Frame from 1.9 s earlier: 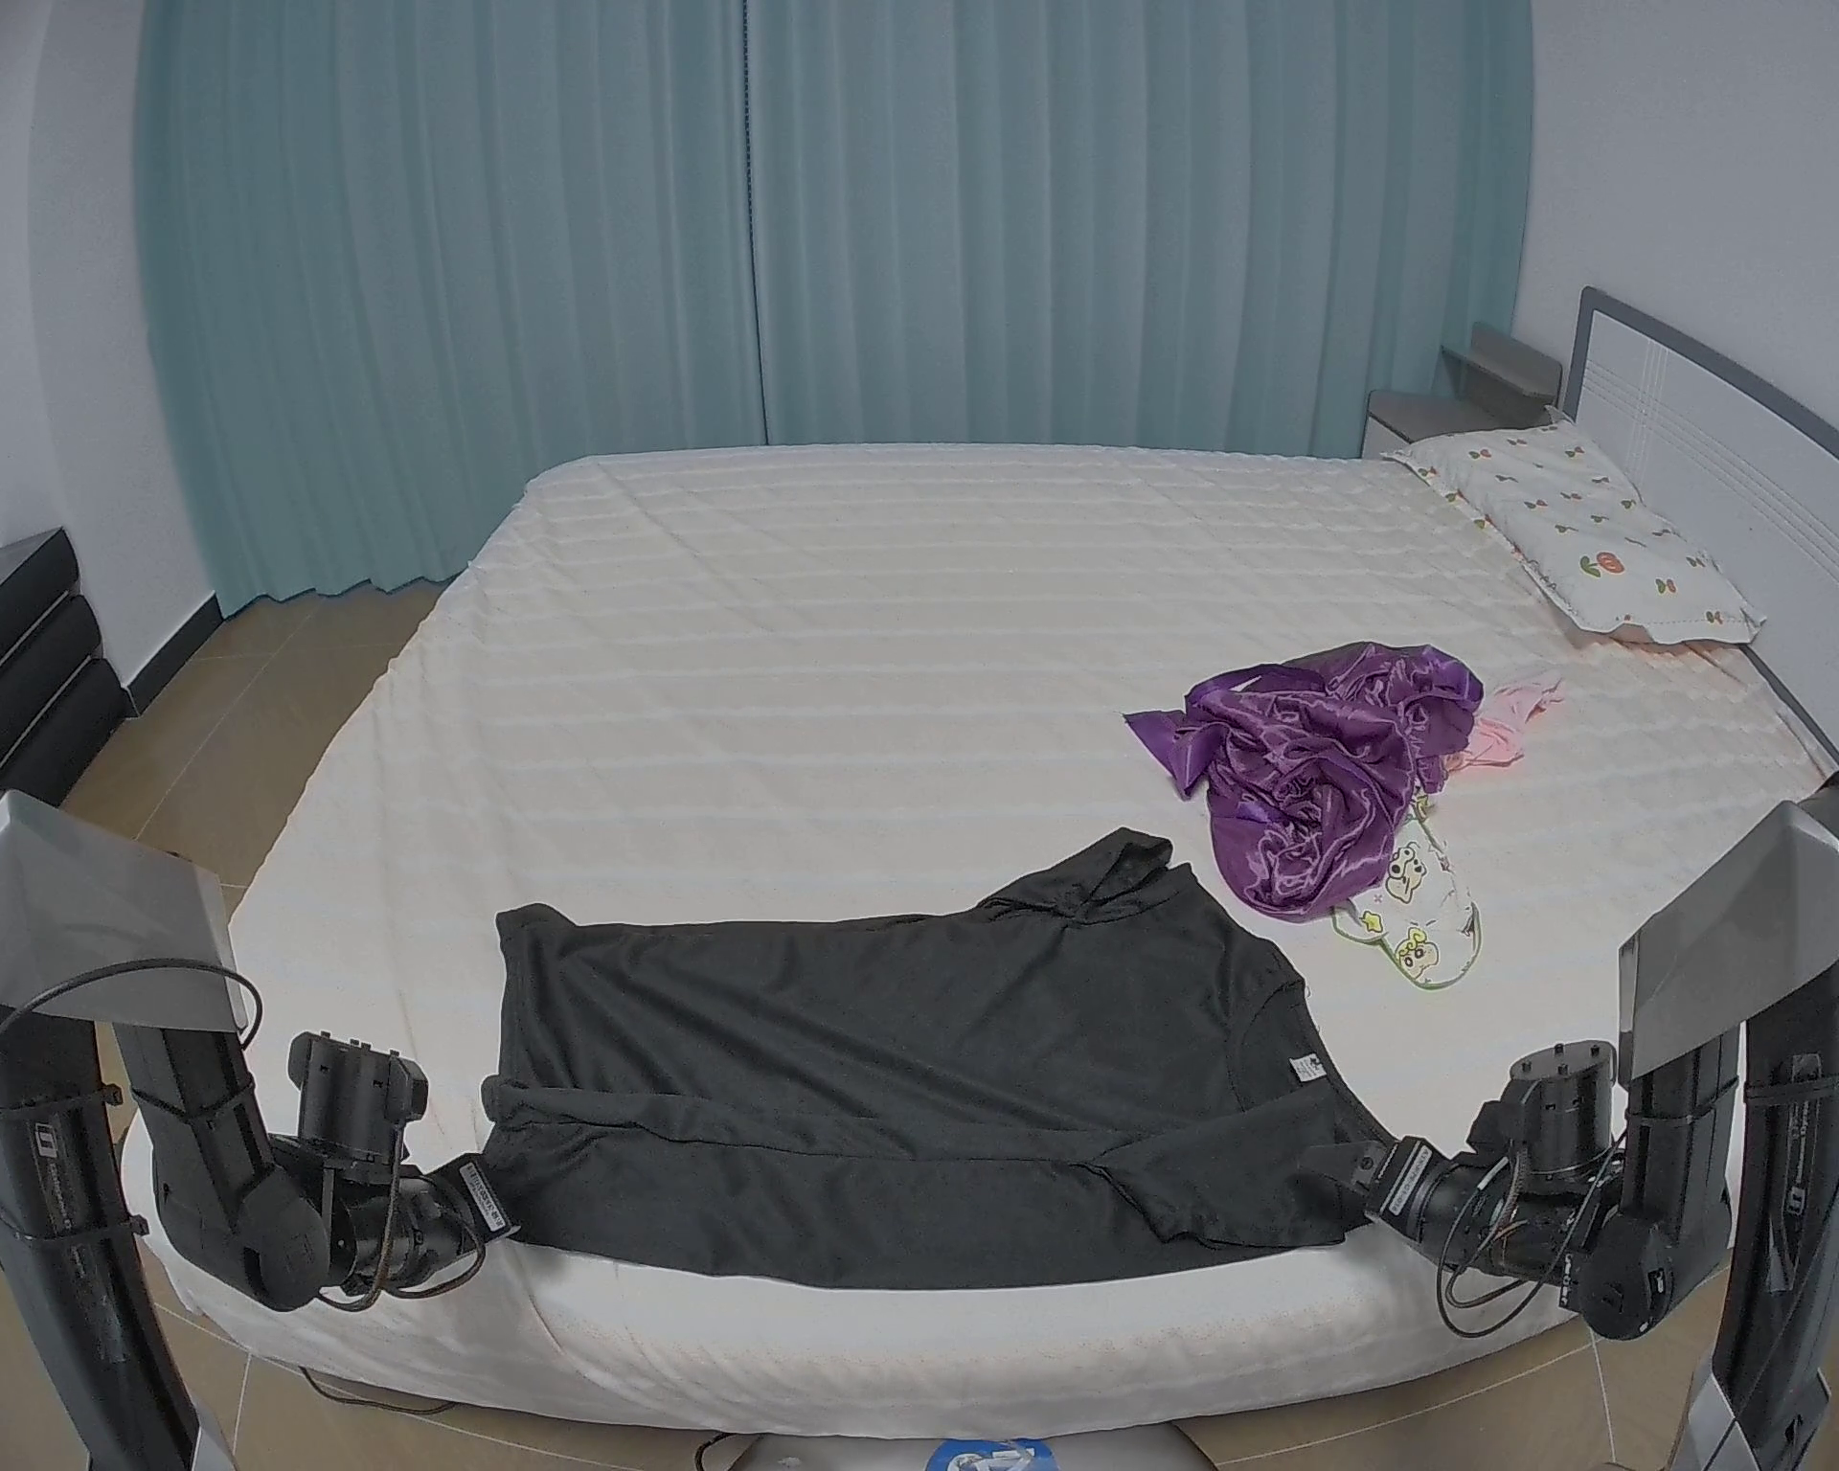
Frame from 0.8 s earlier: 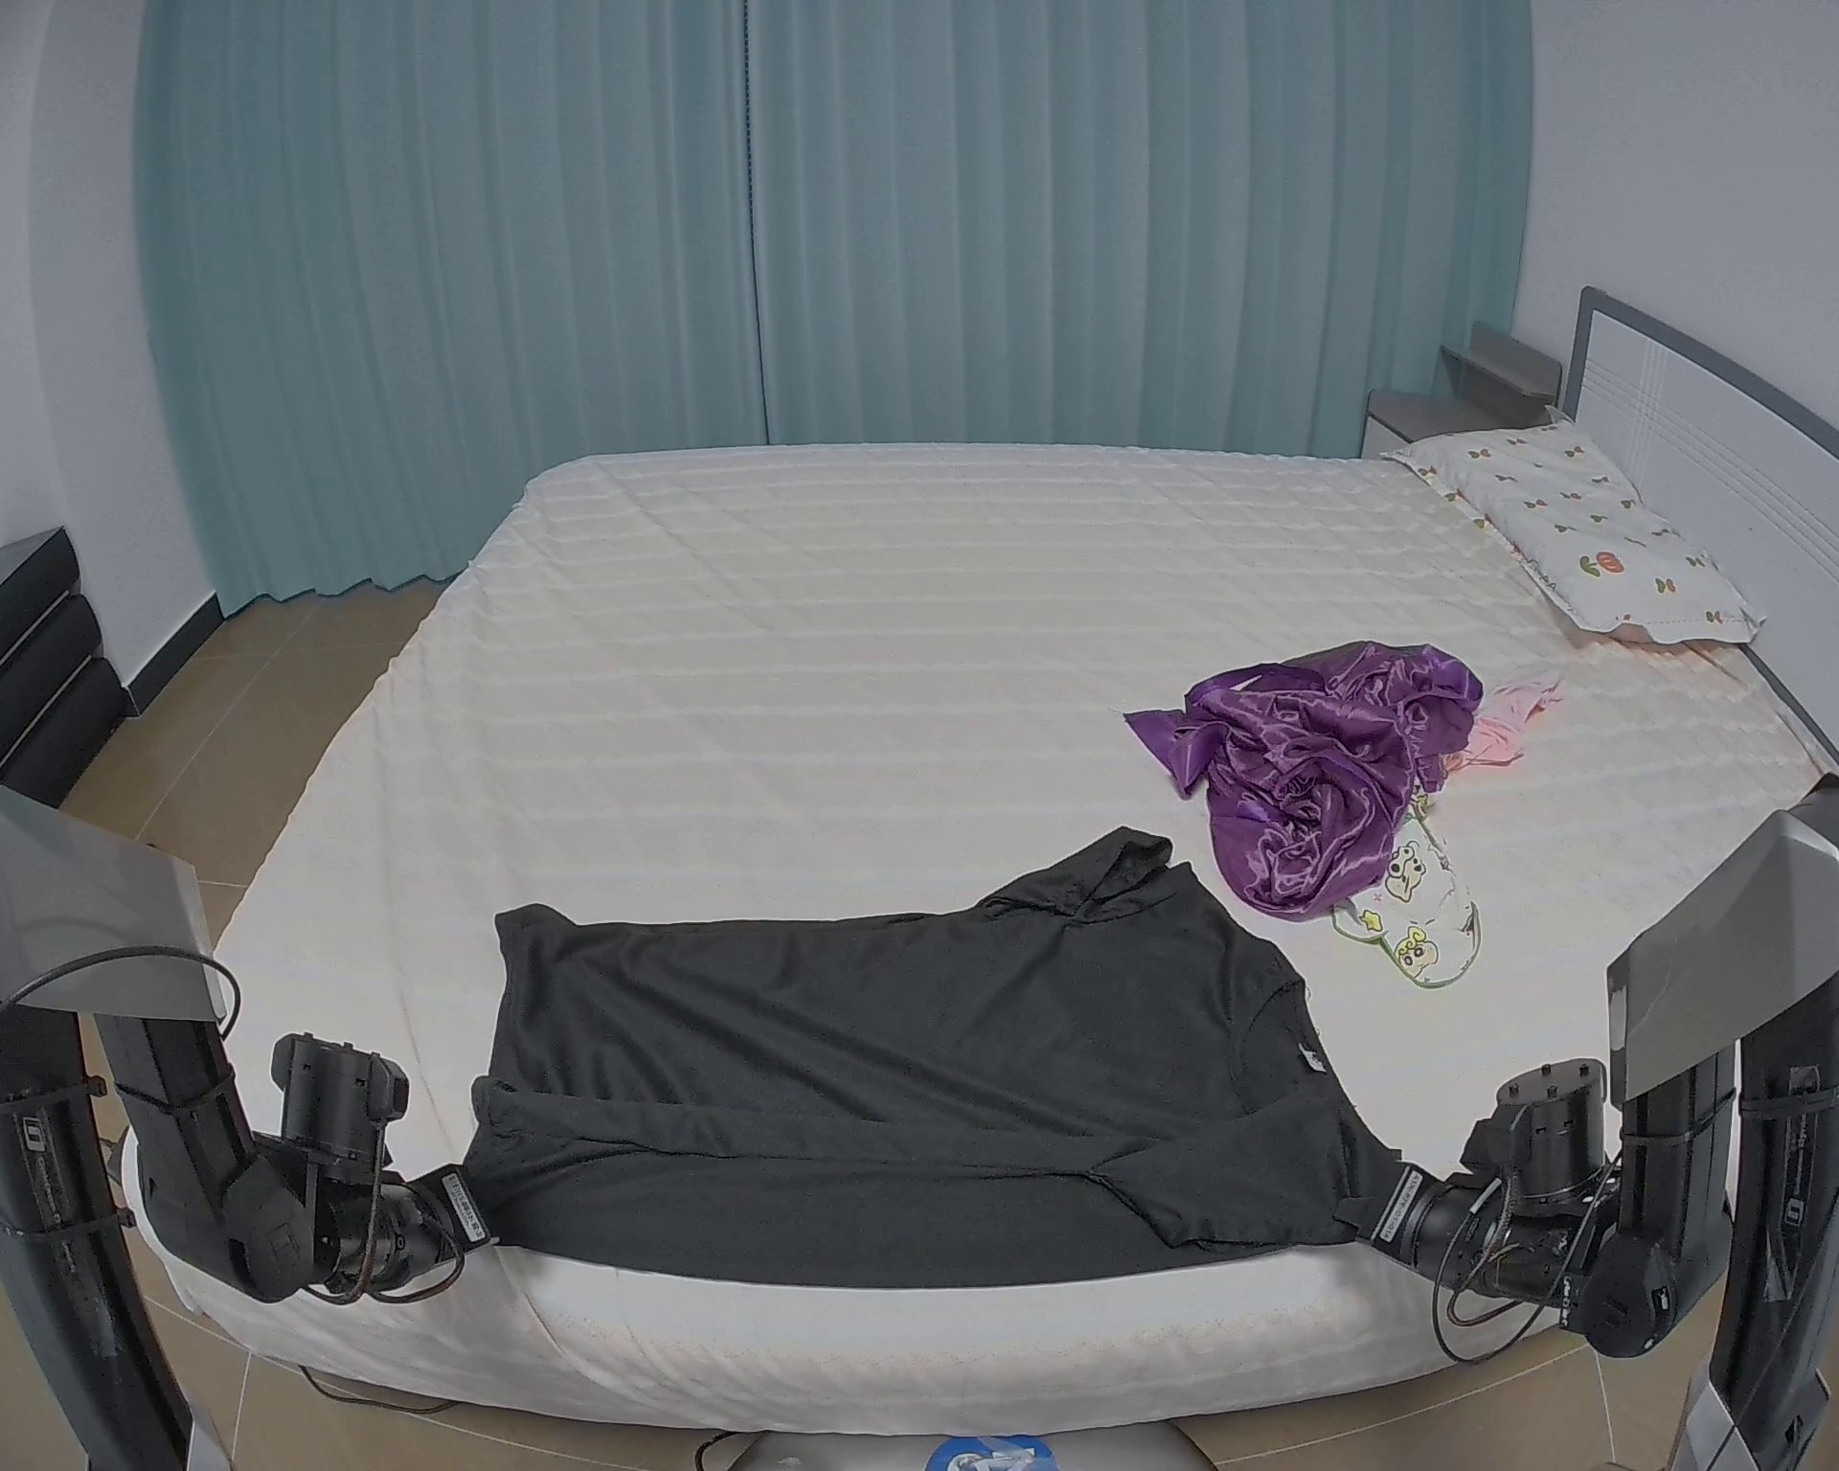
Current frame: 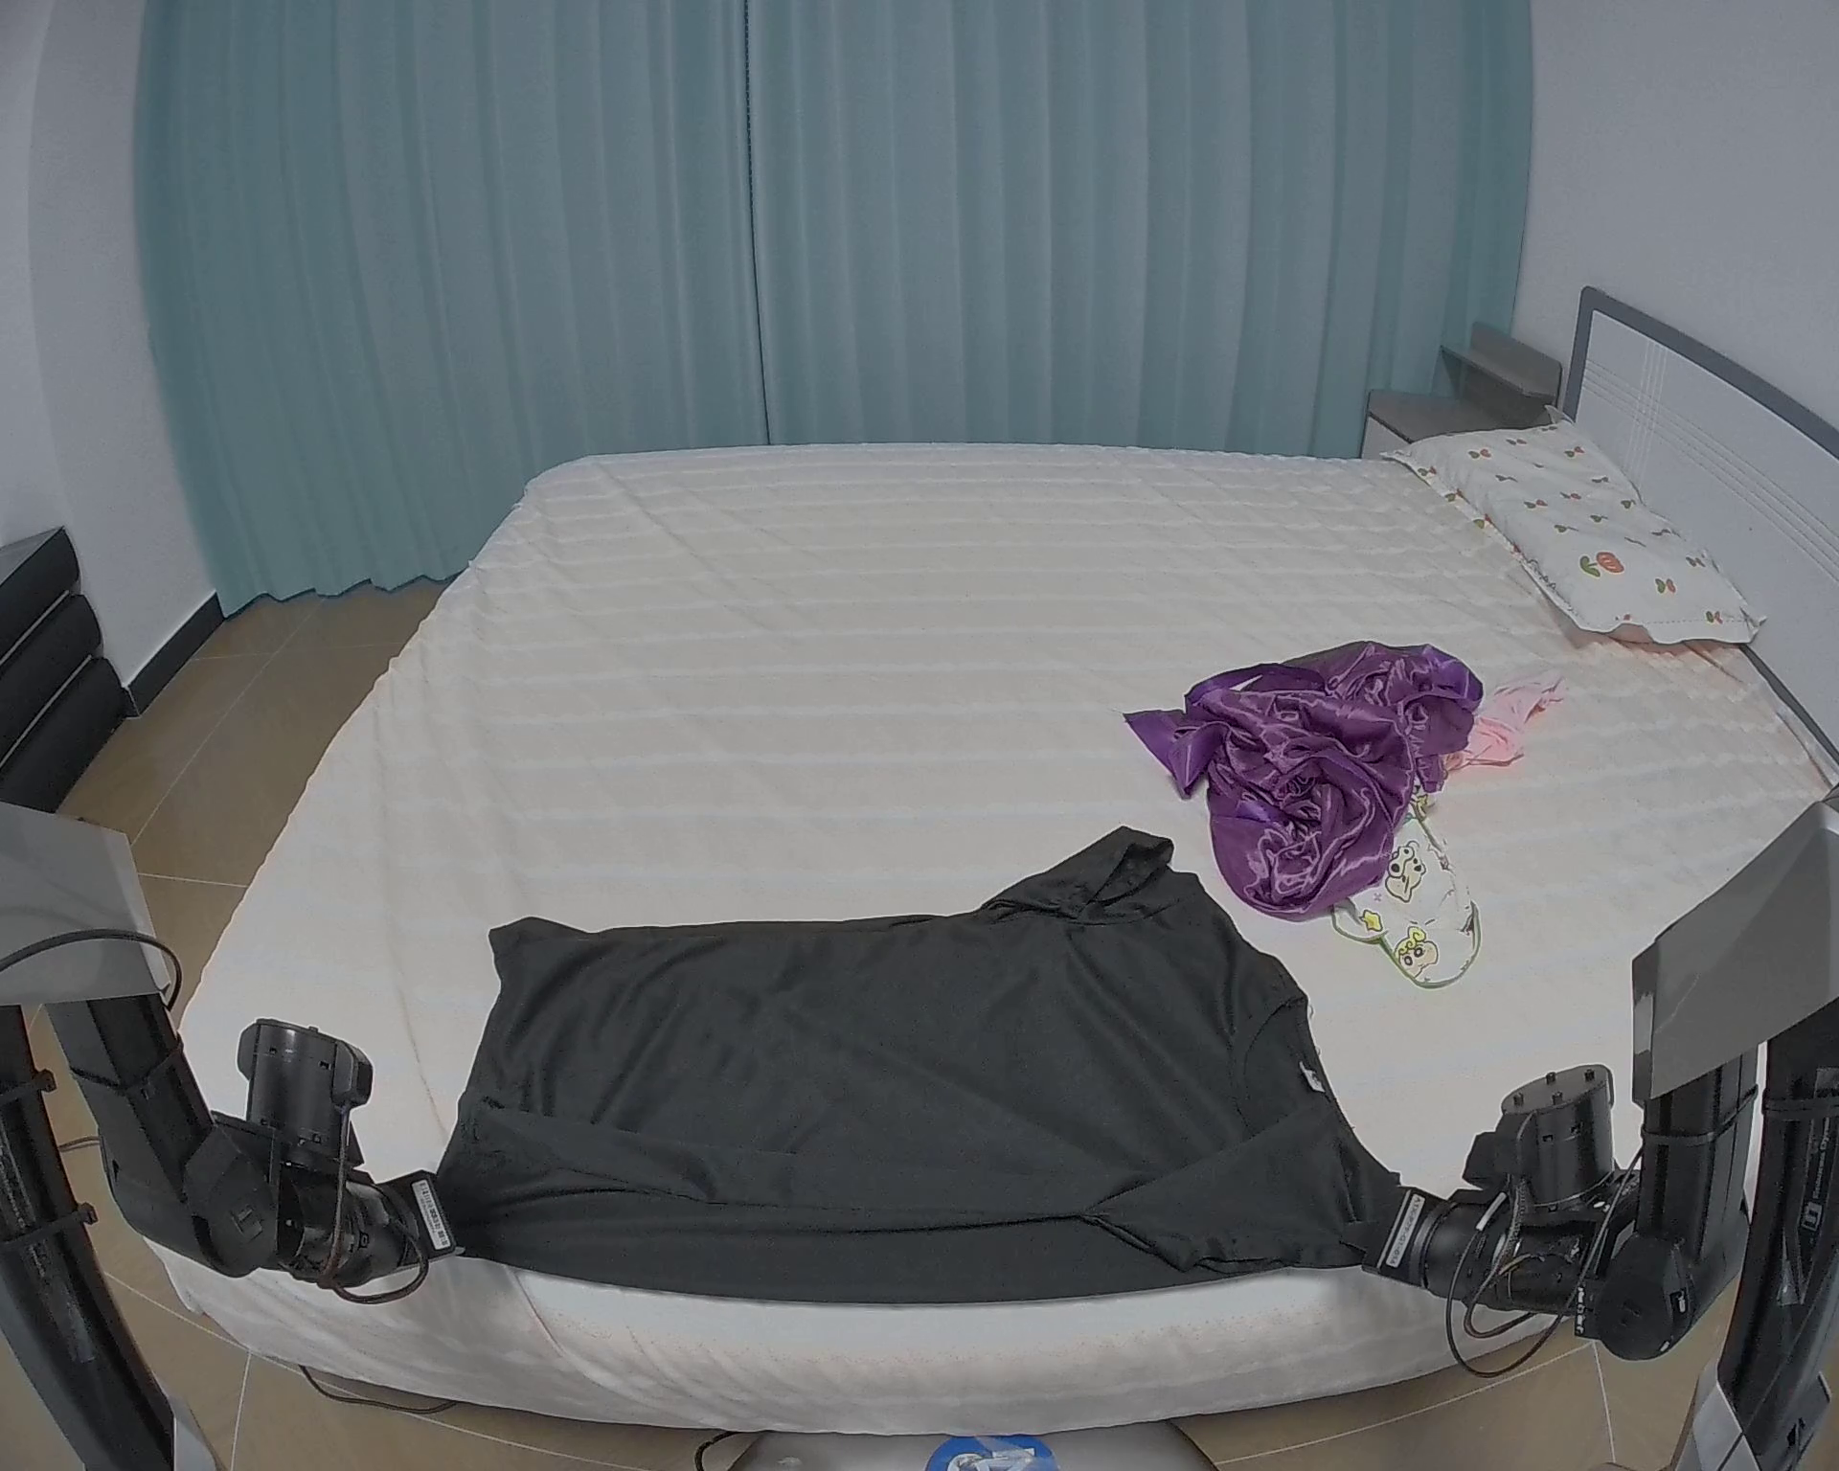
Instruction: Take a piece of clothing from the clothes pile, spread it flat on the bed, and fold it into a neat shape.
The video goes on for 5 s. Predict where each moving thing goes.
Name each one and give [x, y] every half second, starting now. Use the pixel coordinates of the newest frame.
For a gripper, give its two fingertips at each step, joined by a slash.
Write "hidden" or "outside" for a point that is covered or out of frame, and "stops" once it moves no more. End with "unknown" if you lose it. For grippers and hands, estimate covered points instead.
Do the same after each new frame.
black T-shirt: [934, 1092] [934, 1103] [934, 1103] [934, 1125] [937, 1143] [954, 1153] [983, 1154] [1000, 1155] stops
robot's left gripper: [428, 1241]/[435, 1239] [392, 1257]/[477, 1232] [361, 1194]/[462, 1144] [389, 1150]/[479, 1081] [392, 1156]/[482, 1088] [392, 1153]/[481, 1084] [457, 1048]/[541, 967] [531, 997]/[624, 951] [536, 1013]/[626, 972] [579, 990]/[585, 987] [567, 988]/[572, 984]
robot's right gripper: [1352, 1232]/[1358, 1233] [1304, 1213]/[1389, 1242] [1355, 1108]/[1438, 1155] [1353, 1093]/[1433, 1145] [1350, 1105]/[1431, 1155] [1347, 1108]/[1428, 1157] [1336, 1112]/[1419, 1160] [1324, 1094]/[1406, 1143] [1325, 996]/[1408, 1041] [1271, 908]/[1366, 939] [1222, 912]/[1315, 912]

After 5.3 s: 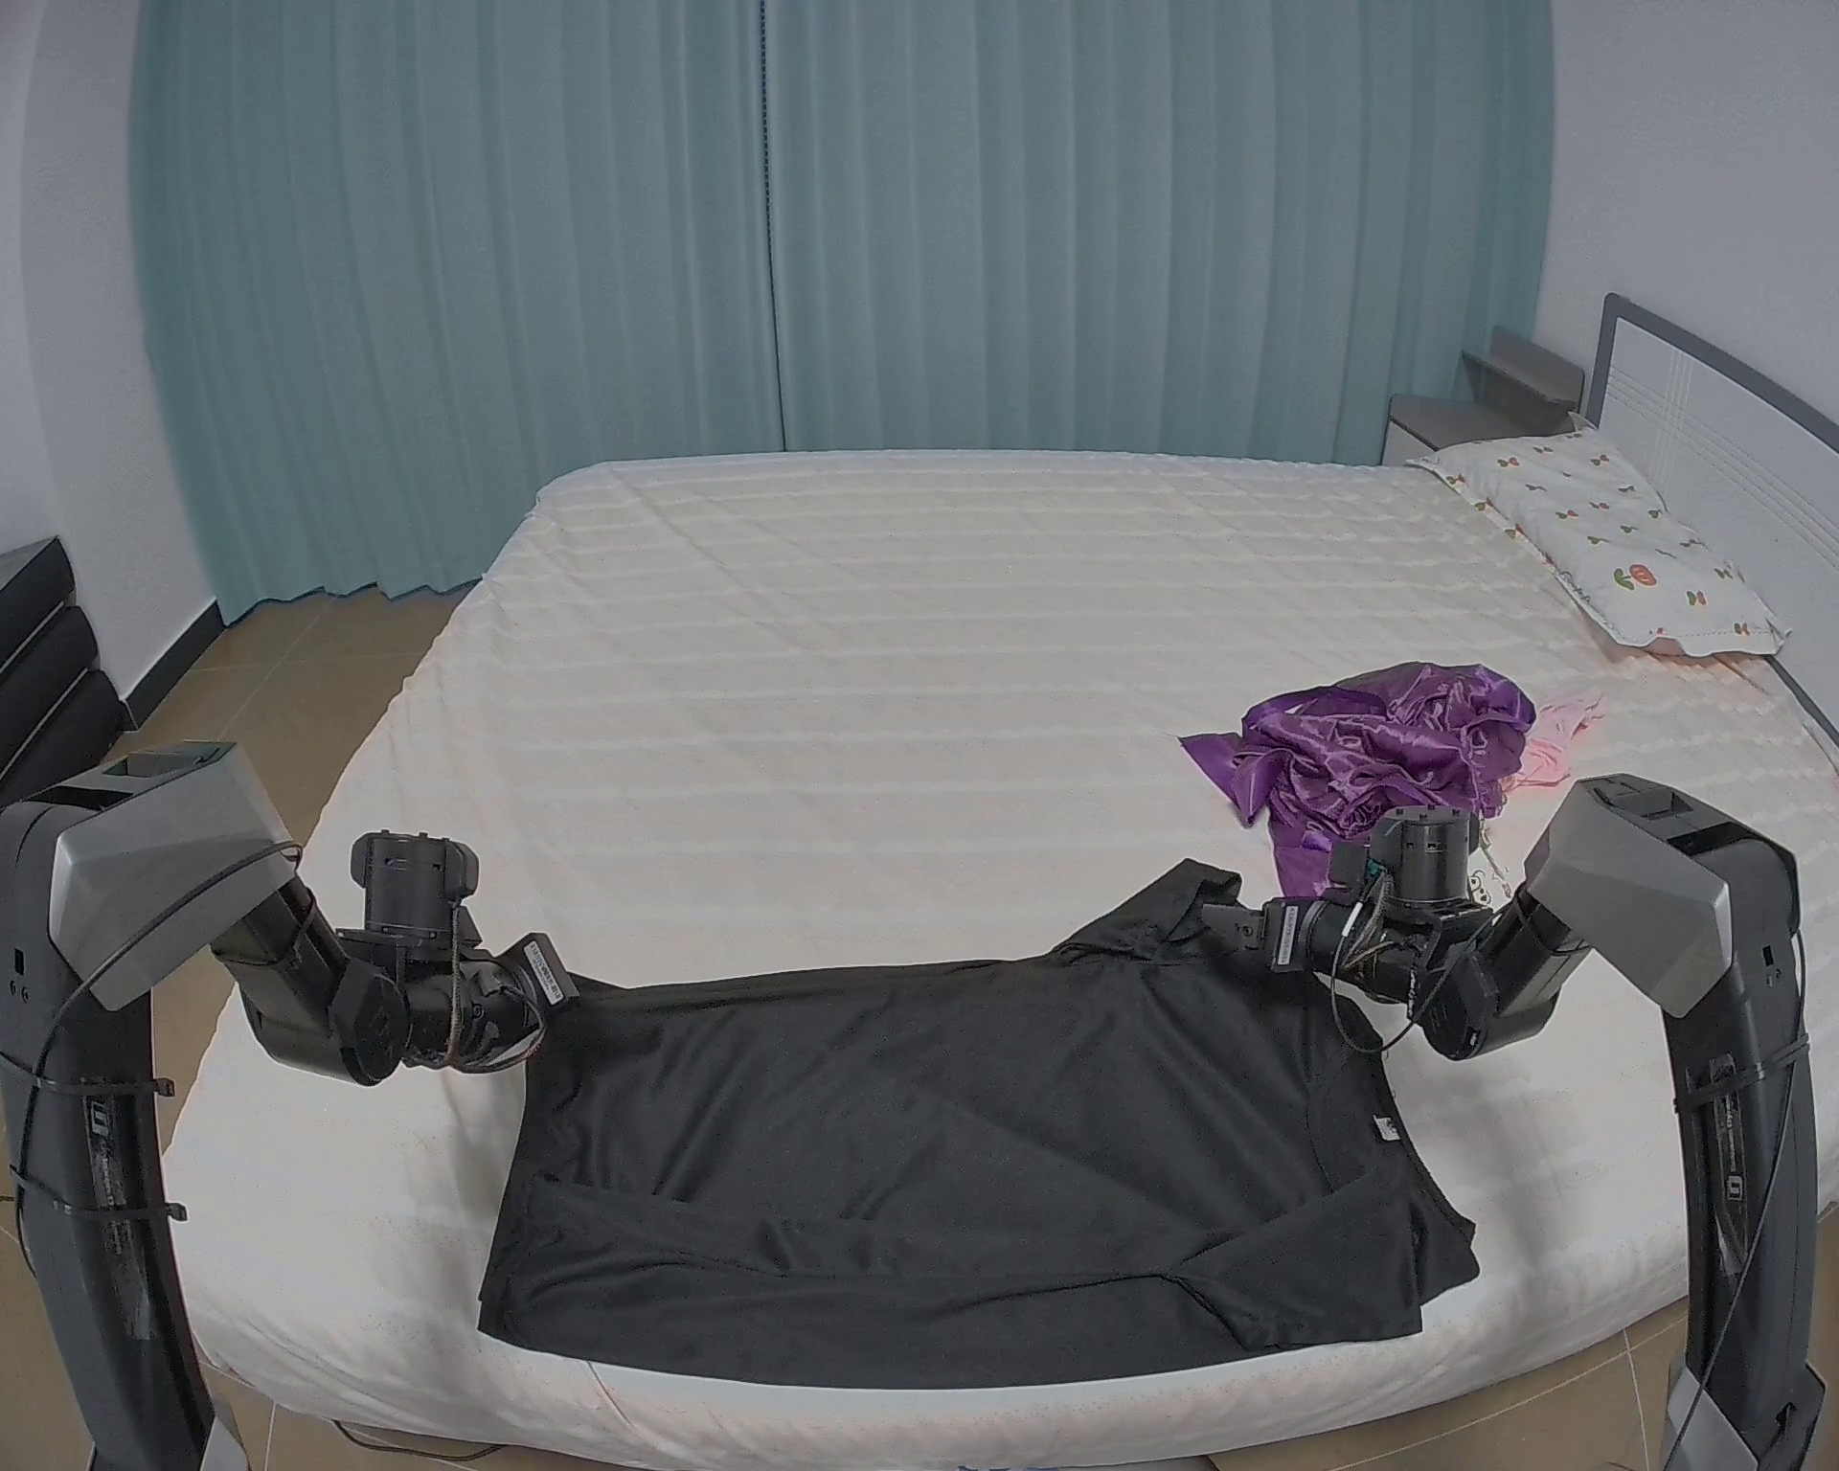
black T-shirt: [1000, 1155] [1000, 1155] [996, 1151] [992, 1147] [988, 1141] [984, 1129] [979, 1128] [976, 1144] [986, 1188] [989, 1217] [990, 1224]
robot's left gripper: [564, 1000]/[570, 996] [562, 999]/[568, 995] [560, 993]/[565, 990] [556, 975]/[561, 971] [538, 952]/[543, 948] [534, 941]/[540, 938] [529, 941]/[535, 938] [506, 966]/[512, 964] [495, 1053]/[502, 1052] [498, 1154]/[504, 1154] [490, 1208]/[535, 1207]
robot's right gripper: [1215, 900]/[1304, 899] [1211, 905]/[1295, 907] [1240, 905]/[1245, 905] [1259, 888]/[1264, 889] [1310, 859]/[1315, 861] [1341, 849]/[1345, 851] [1353, 862]/[1358, 864] [1361, 904]/[1365, 905] [1367, 999]/[1372, 1000] [1363, 1107]/[1367, 1108] [1336, 1129]/[1382, 1134]

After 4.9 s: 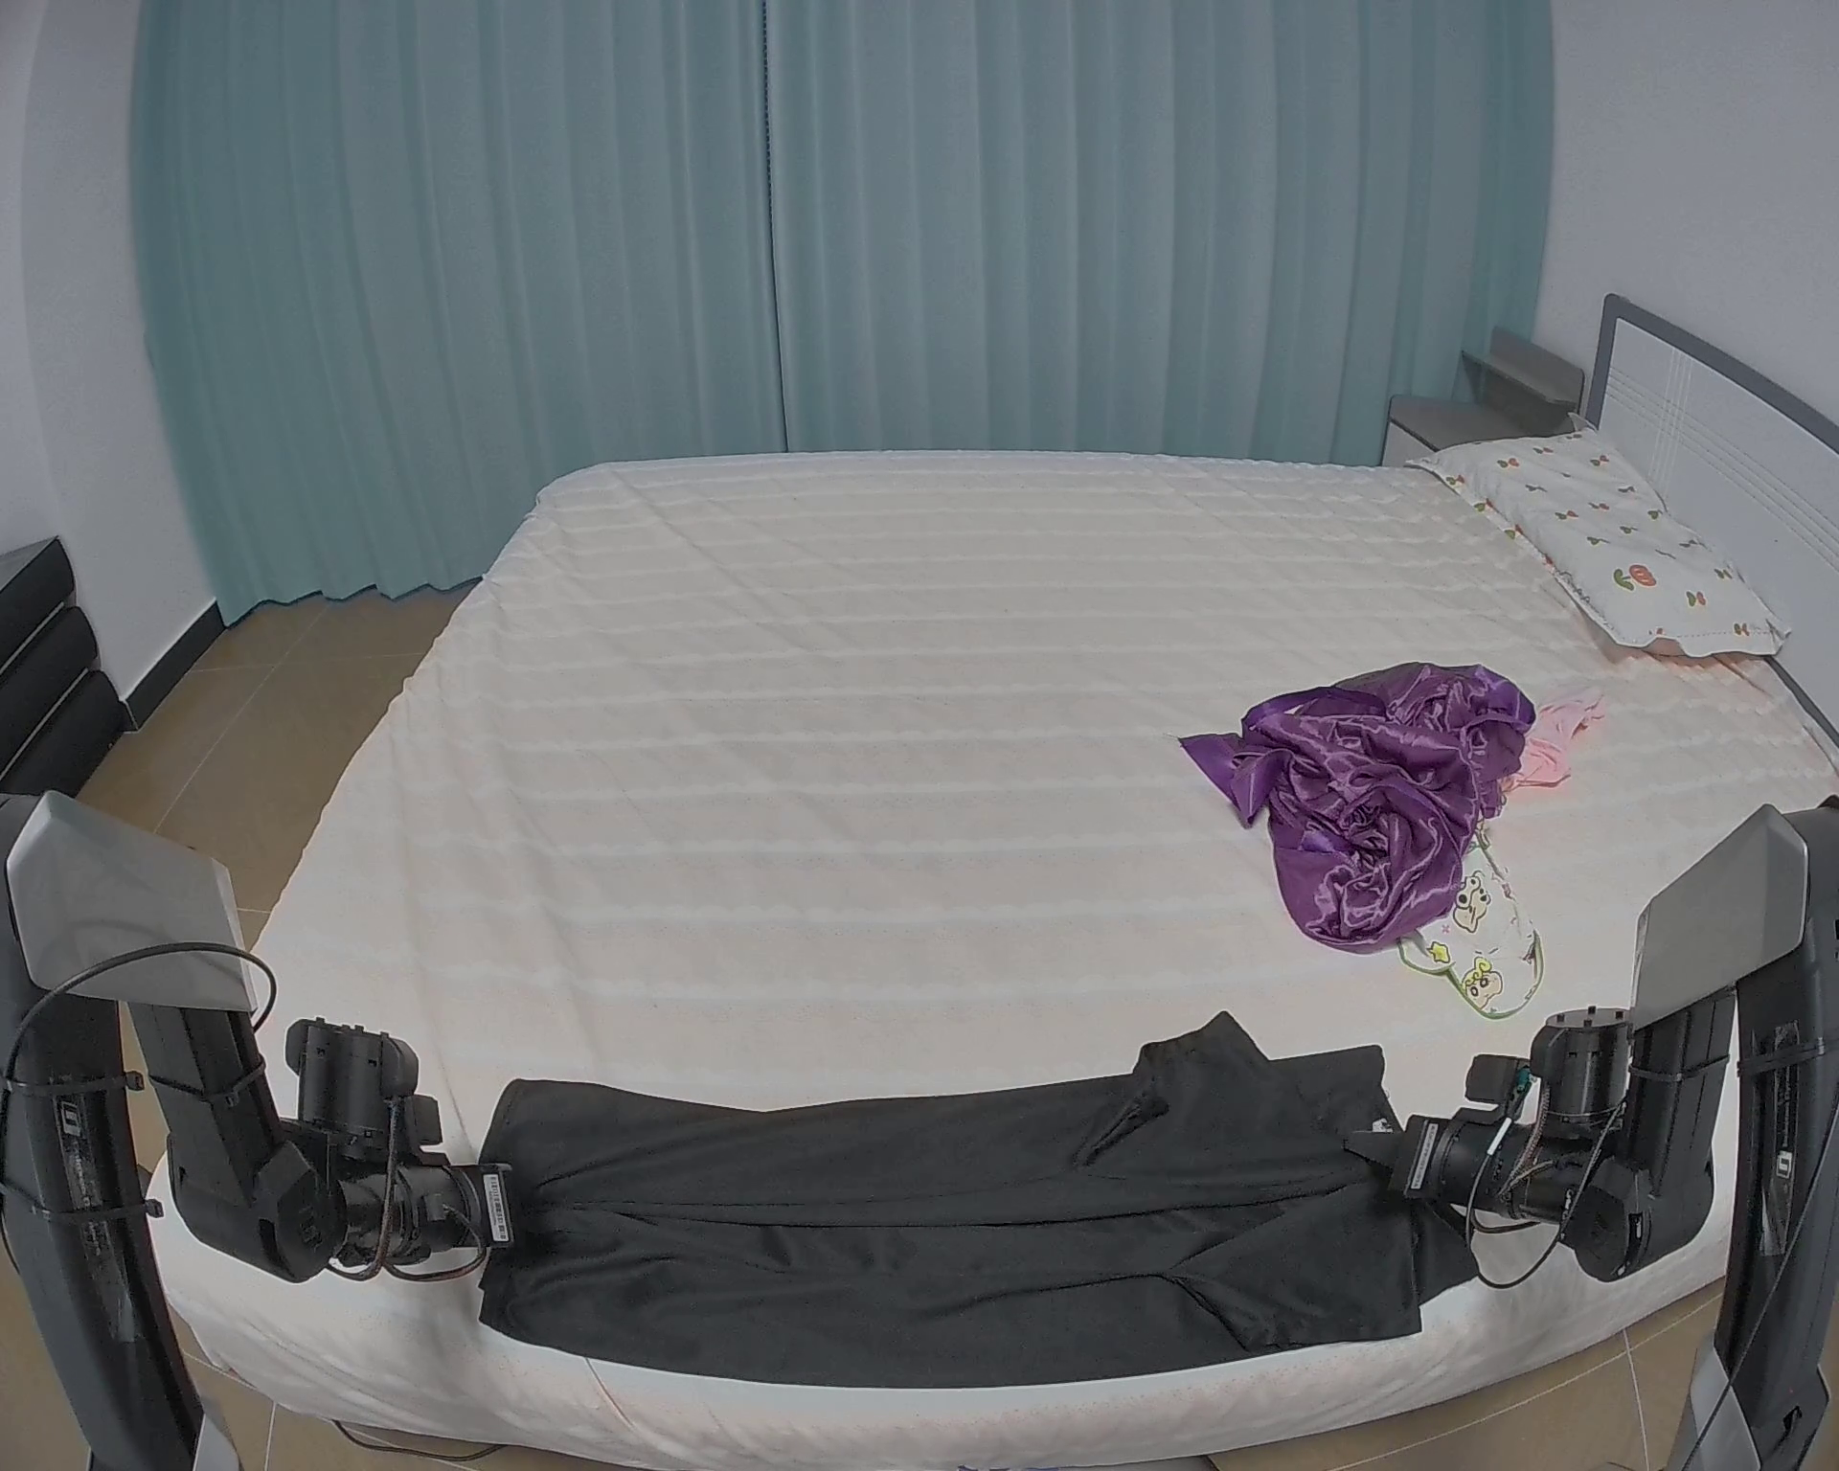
robot's left gripper: [503, 1204]/[517, 1203] [445, 1219]/[554, 1207] [408, 1133]/[490, 1070] [457, 1116]/[535, 1040] [460, 1136]/[538, 1062] [464, 1151]/[544, 1078] [465, 1152]/[544, 1078] [460, 1158]/[538, 1084] stops
robot's right gripper: [1352, 1129]/[1370, 1131] [1340, 1060]/[1408, 1086] [1261, 1050]/[1332, 1072] [1247, 1072]/[1280, 1082] [1300, 1092]/[1303, 1093] [1299, 1112]/[1338, 1119] [1234, 1013]/[1312, 1038] [1122, 1069]/[1214, 1097] [1063, 1038]/[1156, 1065] [1056, 983]/[1135, 1030] [1192, 997]/[1277, 1028]

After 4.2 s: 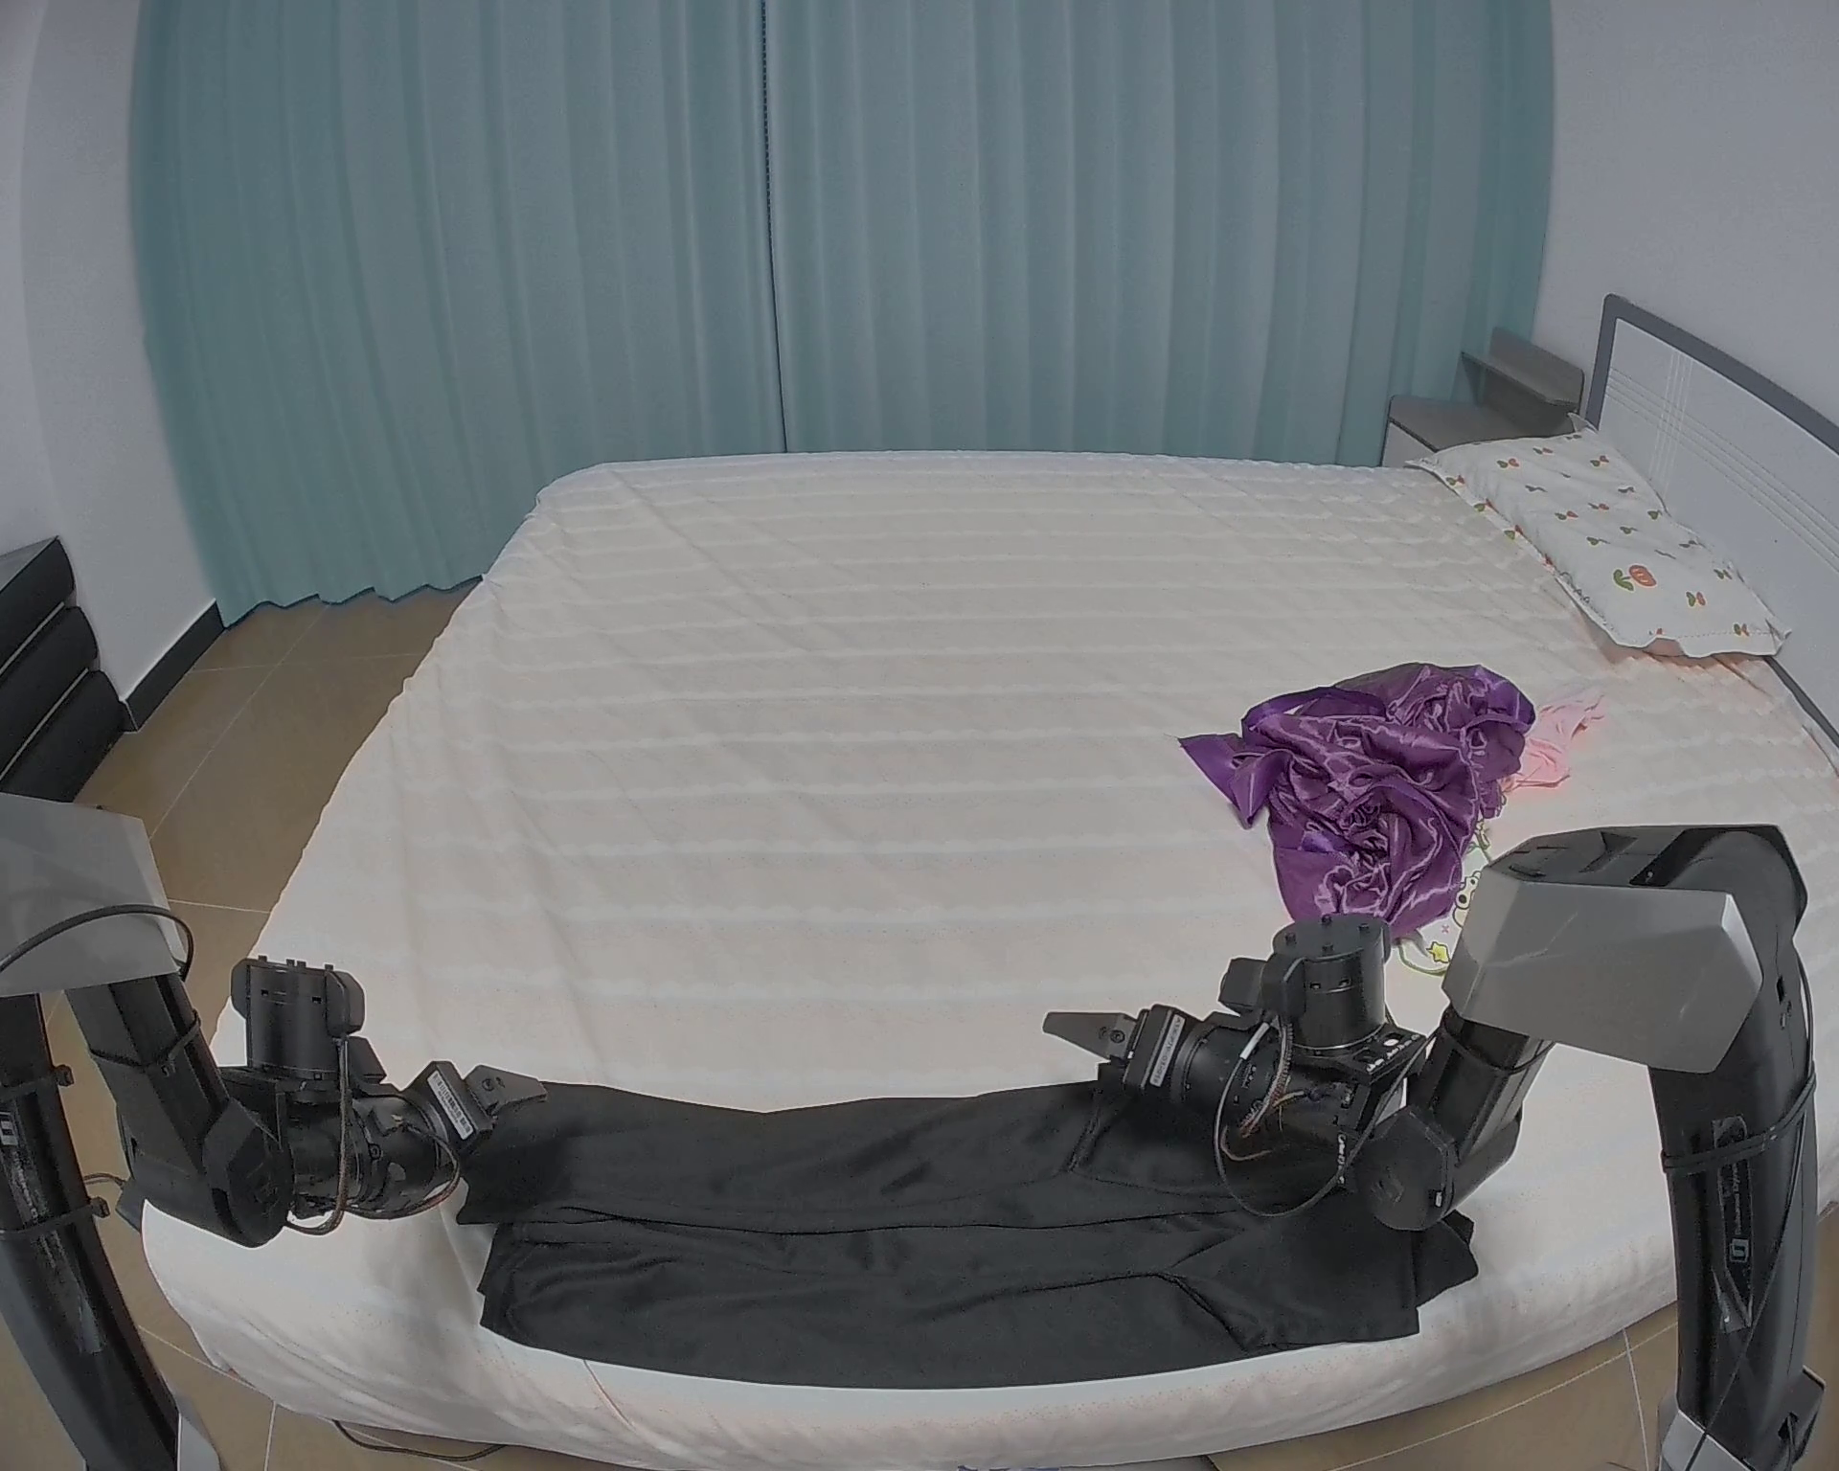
black T-shirt: [986, 1227] [986, 1227] [986, 1227] [986, 1227] [984, 1215] [983, 1203] [978, 1181] stops
robot's left gripper: [463, 1164]/[541, 1091] [463, 1166]/[542, 1093] [463, 1167]/[542, 1094] [463, 1169]/[542, 1096] [463, 1175]/[543, 1103] [457, 1196]/[540, 1129] [477, 1239]/[573, 1193] [504, 1258]/[565, 1238] [479, 1277]/[485, 1276] [443, 1287]/[499, 1283] [404, 1213]/[514, 1186]
robot's right gripper: [1052, 998]/[1135, 1041] [1104, 981]/[1187, 1018] [1209, 1019]/[1296, 1046] [1292, 1101]/[1297, 1102] [1286, 1100]/[1361, 1110] [1339, 1088]/[1407, 1145] [1344, 1115]/[1411, 1175] stops

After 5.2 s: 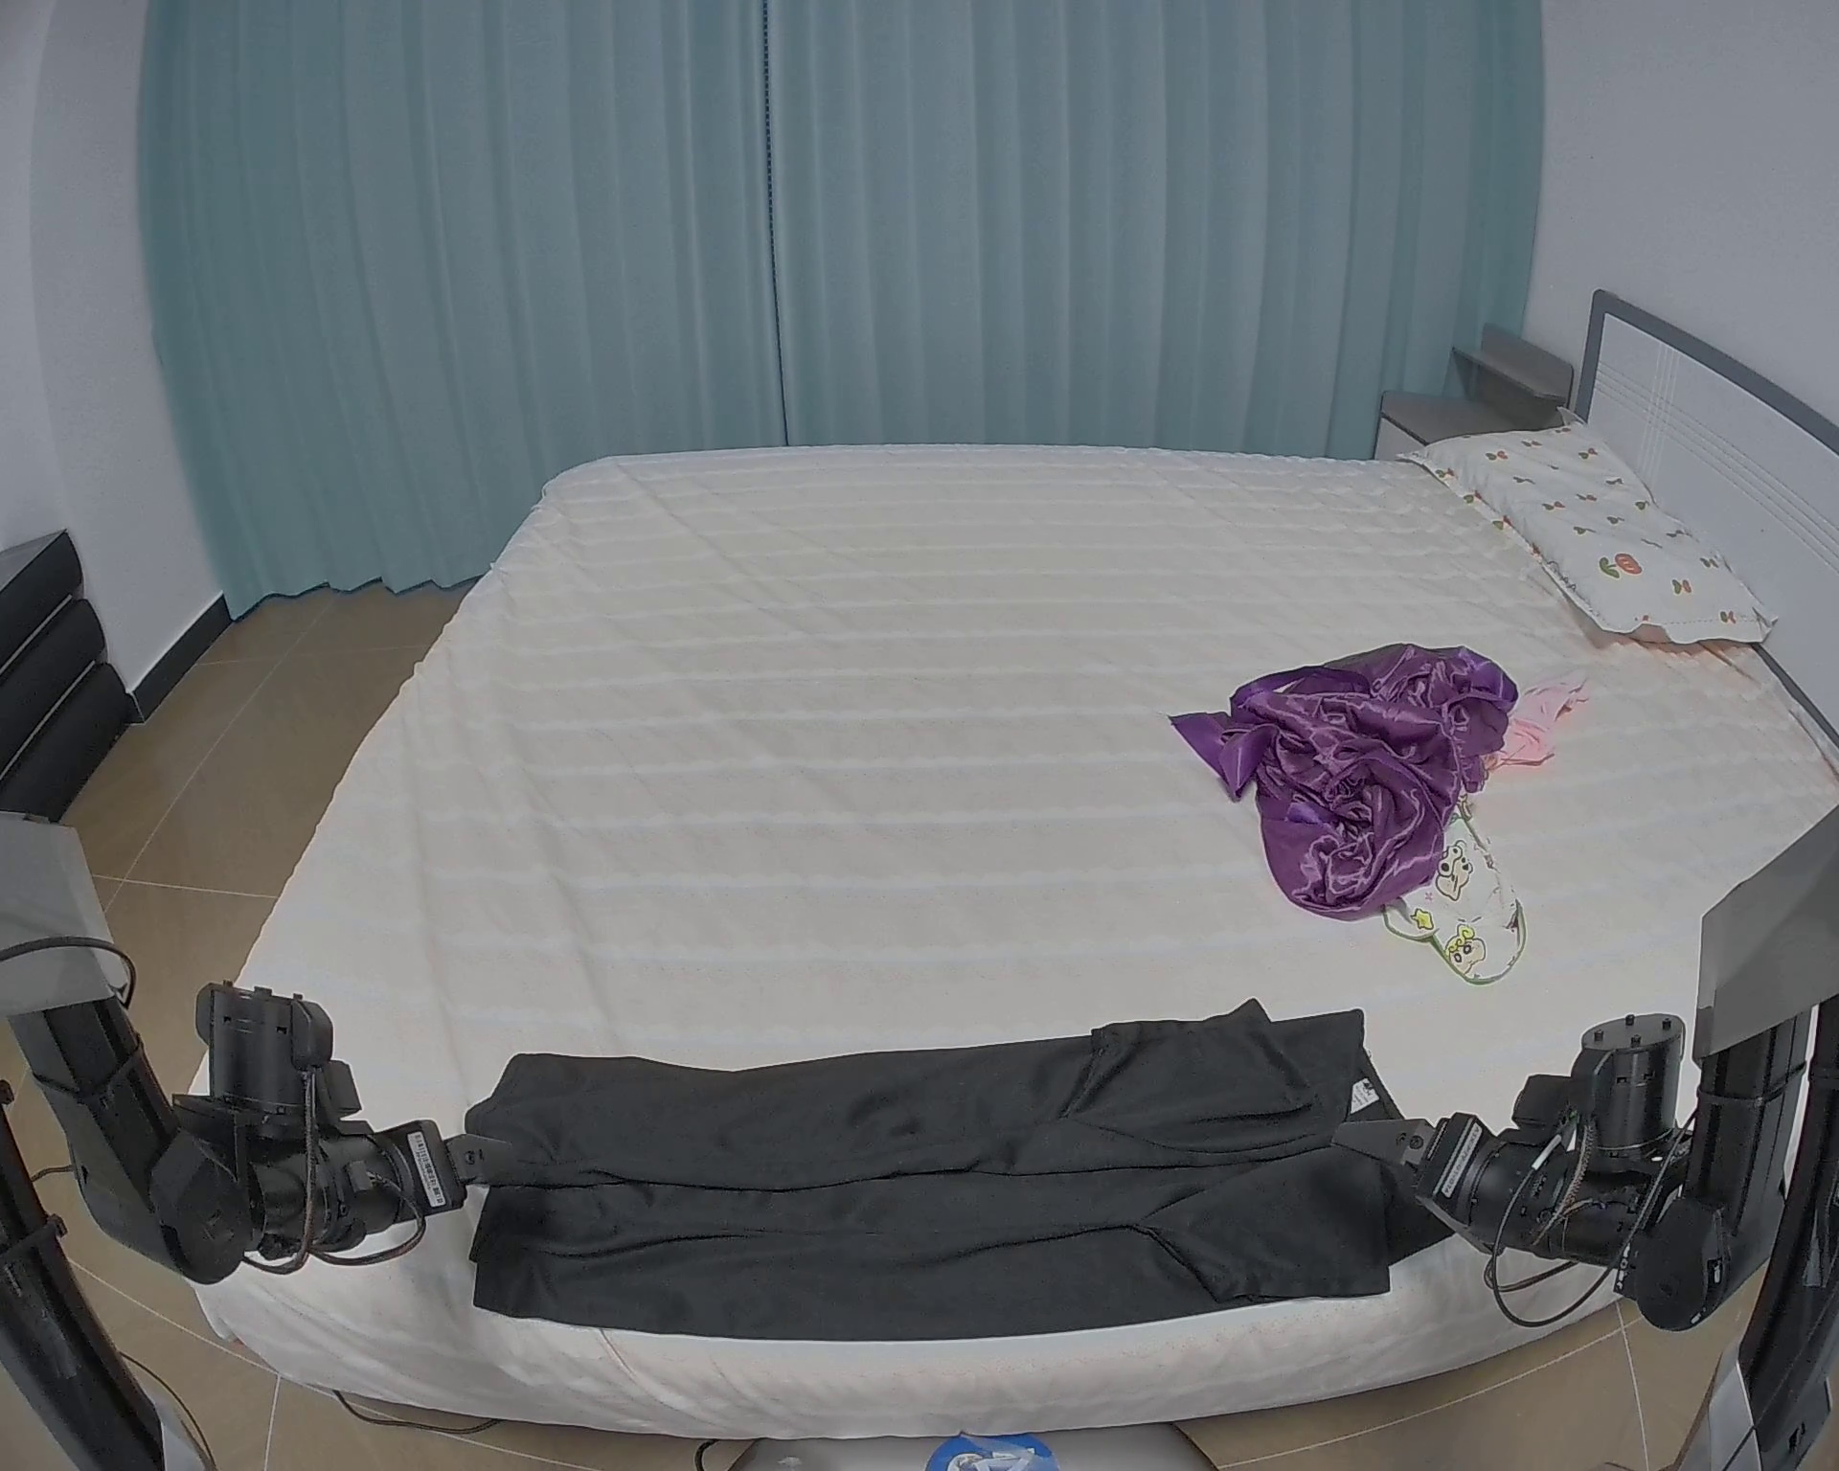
robot's left gripper: [406, 1188]/[515, 1158] [480, 1196]/[589, 1170] [510, 1218]/[580, 1204] [524, 1221]/[530, 1219] [519, 1222]/[526, 1220] [517, 1224]/[524, 1222] [510, 1224]/[517, 1222] [504, 1223]/[511, 1221] [501, 1219]/[512, 1214] [428, 1208]/[529, 1162] [451, 1192]/[540, 1120]
robot's right gripper: [1344, 1128]/[1412, 1186] [1339, 1137]/[1408, 1195] [1340, 1141]/[1410, 1198] [1348, 1147]/[1423, 1196] [1336, 1117]/[1408, 1163] [1360, 1155]/[1364, 1157] [1373, 1126]/[1377, 1128] [1367, 1120]/[1370, 1123] [1360, 1125]/[1364, 1127] [1350, 1071]/[1413, 1128] [1369, 1048]/[1421, 1121]

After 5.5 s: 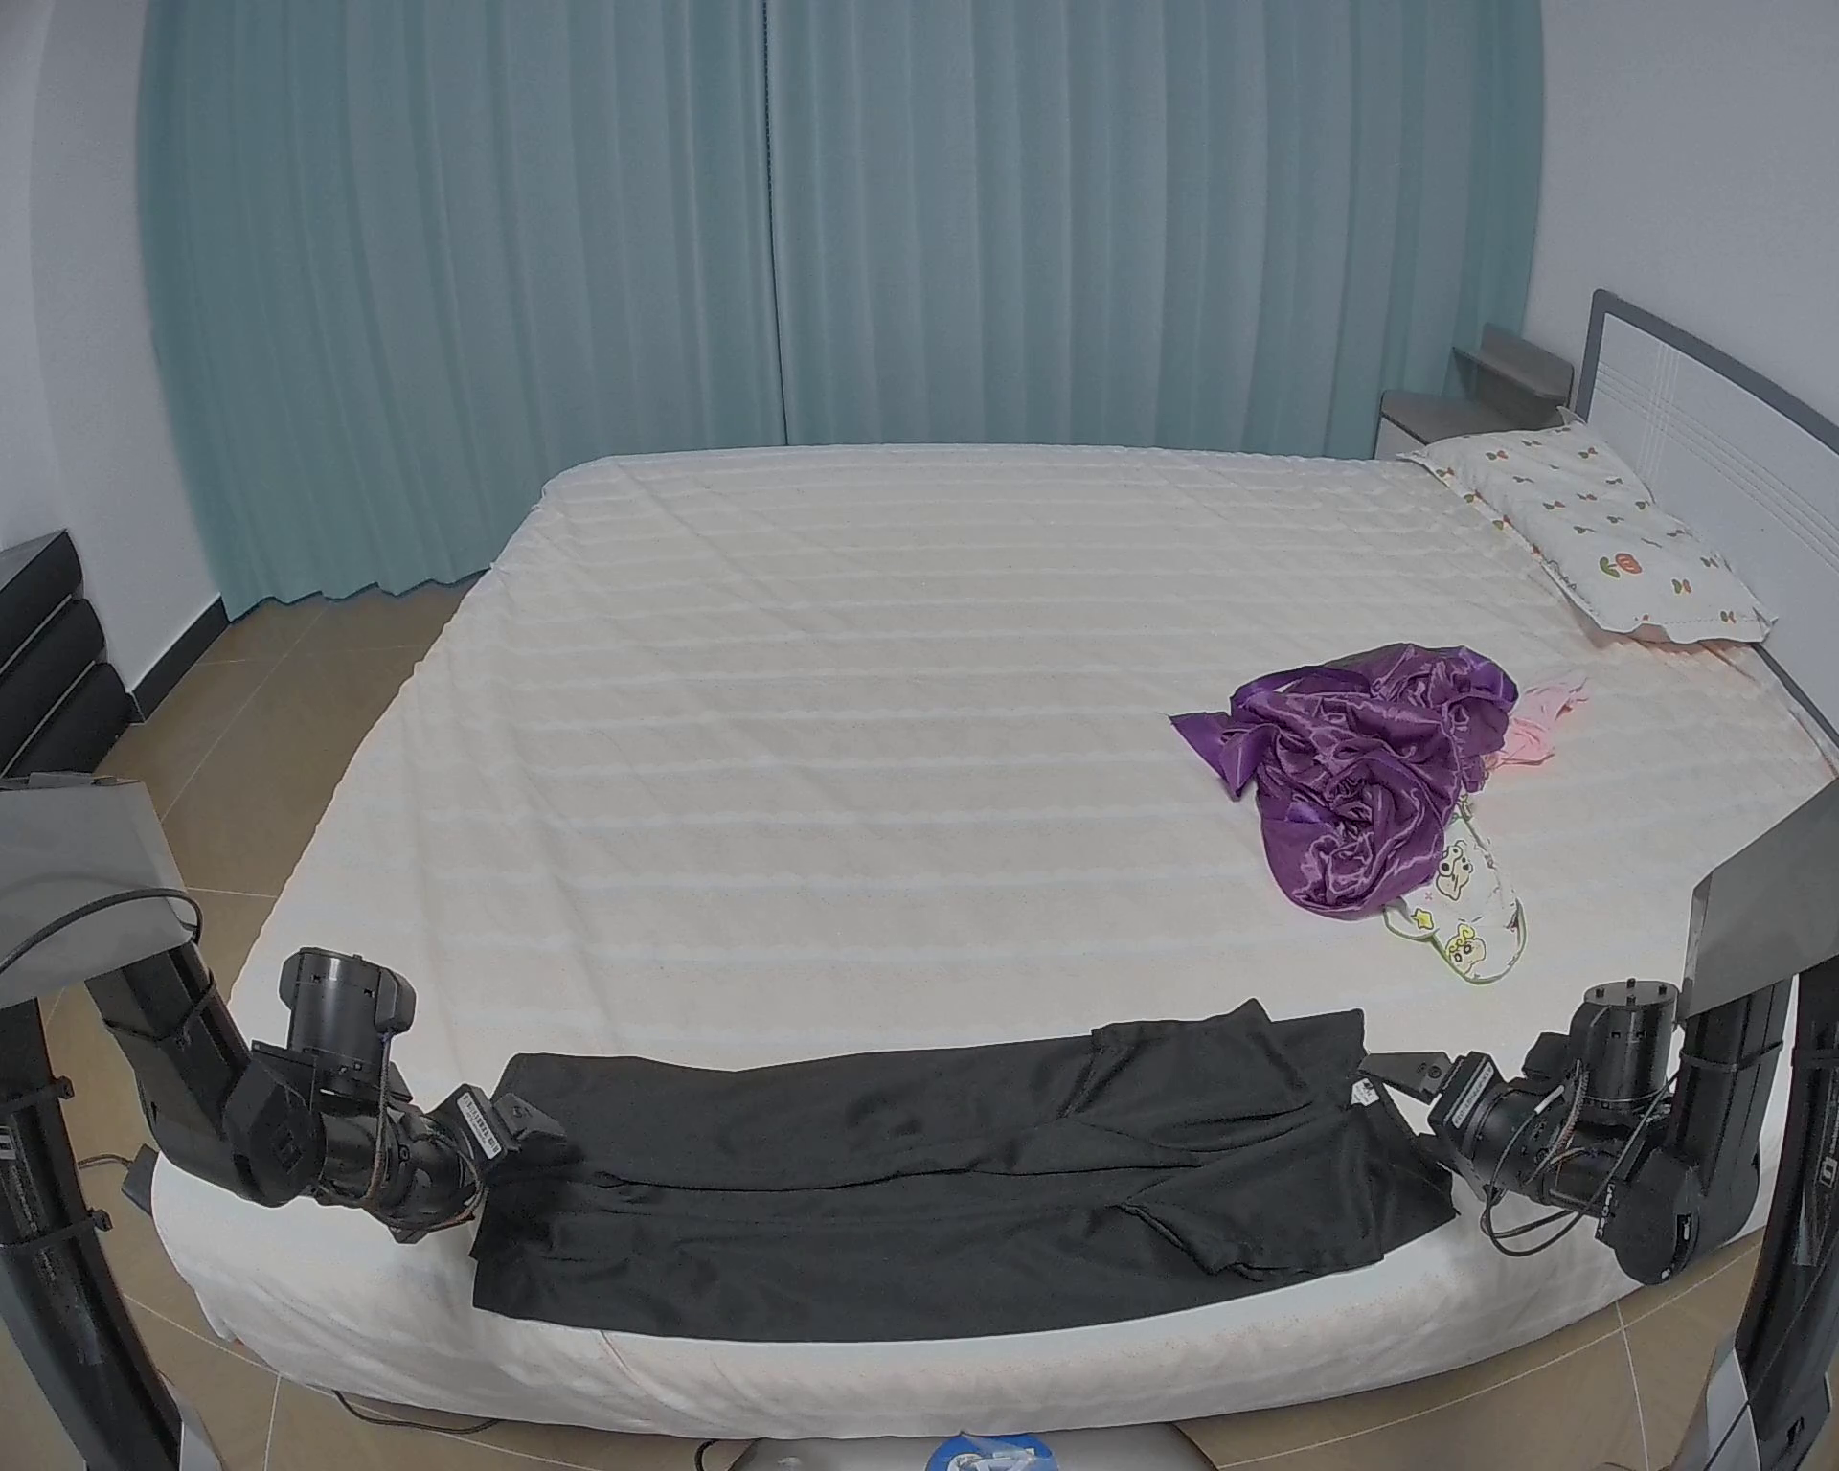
black T-shirt: [963, 1181] [963, 1181] [963, 1181] [963, 1181] [963, 1181] [962, 1179] [961, 1175] [959, 1161] [956, 1115] [966, 1104] [968, 1106]
robot's left gripper: [469, 1209]/[559, 1136] [503, 1154]/[508, 1150] [497, 1112]/[502, 1107] [501, 1084]/[505, 1079] [501, 1077]/[505, 1072] [499, 1076]/[504, 1071] [500, 1063]/[505, 1058] [491, 993]/[496, 988] [479, 937]/[483, 932] [482, 945]/[486, 939] [489, 967]/[493, 962]
robot's right gripper: [1370, 1059]/[1422, 1133] [1367, 1067]/[1421, 1140] [1320, 1045]/[1381, 1108] [1256, 1030]/[1334, 1077] [1241, 1006]/[1324, 1044] [1215, 1048]/[1293, 1071] [1272, 1044]/[1276, 1045] [1304, 934]/[1309, 937] [1327, 851]/[1331, 854] [1315, 794]/[1318, 796] [1308, 811]/[1312, 813]

